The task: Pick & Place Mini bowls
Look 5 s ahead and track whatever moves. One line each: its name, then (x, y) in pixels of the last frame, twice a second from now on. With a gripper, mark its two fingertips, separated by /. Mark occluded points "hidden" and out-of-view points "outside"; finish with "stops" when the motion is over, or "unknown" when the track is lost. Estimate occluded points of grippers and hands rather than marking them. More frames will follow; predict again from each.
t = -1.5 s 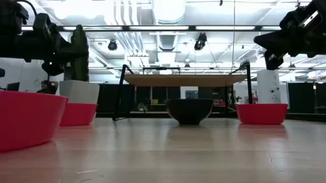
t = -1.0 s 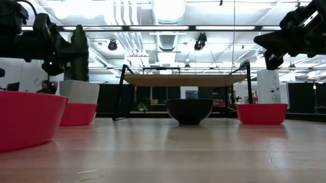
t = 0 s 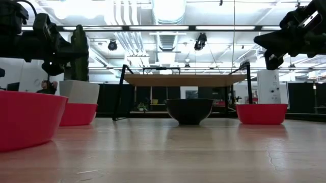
robot's right gripper: (255, 40)/(255, 40) (255, 39)/(255, 40) (254, 40)/(254, 40) (247, 46)/(247, 47) (248, 48)/(248, 48) (255, 48)/(256, 51) (273, 71)/(284, 77) (281, 96)/(290, 99) (280, 106)/(287, 107) (281, 112)/(285, 113) (280, 111)/(280, 111)

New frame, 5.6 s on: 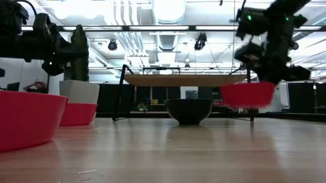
red mini bowl: (248, 95) (229, 51) (216, 42) (212, 51) (213, 61) (212, 68) stops
robot's right gripper: (262, 96)/(262, 96) (242, 59)/(242, 59) (227, 49)/(227, 49) (225, 52)/(225, 52) (223, 62)/(223, 62) (223, 70)/(223, 70) (223, 70)/(224, 71) (222, 69)/(225, 71) (219, 58)/(223, 60) (216, 42)/(218, 44) (208, 33)/(209, 33)

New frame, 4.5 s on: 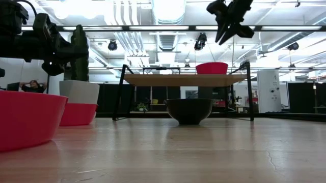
red mini bowl: (72, 114) (72, 114) (72, 114) (72, 114) (72, 114) (72, 114) (72, 114) (73, 114) (81, 102) (109, 53) (120, 40)
robot's left gripper: (86, 56)/(86, 55) (86, 55)/(86, 54) (86, 55)/(86, 54) (77, 58)/(80, 51) (72, 68)/(78, 62) (66, 89)/(72, 86) (60, 102)/(66, 101) (56, 107)/(59, 107) (68, 97)/(68, 97) (100, 54)/(100, 54) (111, 35)/(111, 35)
robot's right gripper: (216, 42)/(218, 44) (208, 33)/(209, 33) (199, 25)/(199, 25) (197, 23)/(197, 23) (197, 22)/(197, 22) (196, 22)/(197, 22) (194, 24)/(195, 24) (191, 23)/(191, 23) (190, 21)/(191, 21) (188, 21)/(189, 21) (178, 20)/(181, 24)

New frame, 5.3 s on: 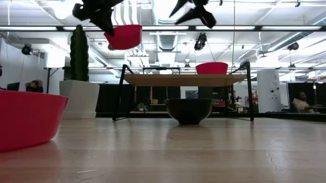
red mini bowl: (124, 37) (135, 22) (138, 19) (139, 19) (141, 18) (147, 18) (158, 19) (168, 21) (186, 27) (209, 41) (212, 57)
robot's left gripper: (113, 33)/(113, 33) (124, 18)/(124, 18) (126, 14)/(126, 14) (128, 14)/(128, 14) (129, 12)/(129, 12) (131, 4)/(135, 1) outside outside outside outside outside
robot's right gripper: (169, 17)/(174, 23) (158, 11)/(162, 15) (153, 16)/(157, 19) (154, 17)/(158, 20) (156, 20)/(156, 20) (157, 19)/(157, 19) (161, 23)/(161, 23) (174, 29)/(174, 29) (200, 30)/(200, 30) (222, 42)/(222, 42) (223, 59)/(223, 59)

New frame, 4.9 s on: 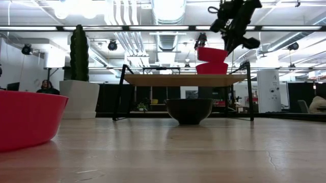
red mini bowl: (212, 55) (212, 66) stops
red mini bowl: (9, 121) (9, 121) (9, 121) (9, 121) (9, 121) (9, 121) (8, 121) (6, 121) (27, 107) (80, 71) (132, 36)
robot's left gripper: outside outside outside (116, 17)/(120, 9) (60, 32)/(63, 19) (28, 79)/(24, 71) (31, 104)/(27, 101) (35, 82)/(31, 74) (24, 115)/(18, 113) (48, 103)/(48, 103) (120, 37)/(120, 37)
robot's right gripper: (224, 56)/(224, 56) (224, 66)/(224, 66) (223, 59)/(227, 61) (209, 25)/(213, 30) outside/(217, 4) outside outside outside outside outside outside

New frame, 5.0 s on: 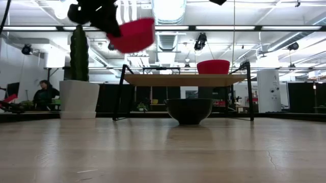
red mini bowl: (132, 36) (131, 19) (131, 15) (132, 16) (157, 23) (187, 31) (208, 43) (212, 55) (212, 61) (212, 65) (212, 65)
robot's left gripper: (120, 37)/(120, 37) (119, 17)/(119, 17) (119, 17)/(119, 17) (121, 15)/(121, 15) outside outside outside outside outside (120, 5)/outside (120, 20)/(125, 15)
robot's right gripper: outside (154, 2)/(159, 6) (147, 2)/(157, 8) (151, 13)/(151, 13) (163, 17)/(163, 17) (203, 30)/(203, 30) (222, 48)/(222, 48) (225, 58)/(225, 58) (223, 63)/(223, 63) (218, 51)/(226, 55) (210, 29)/(217, 34)

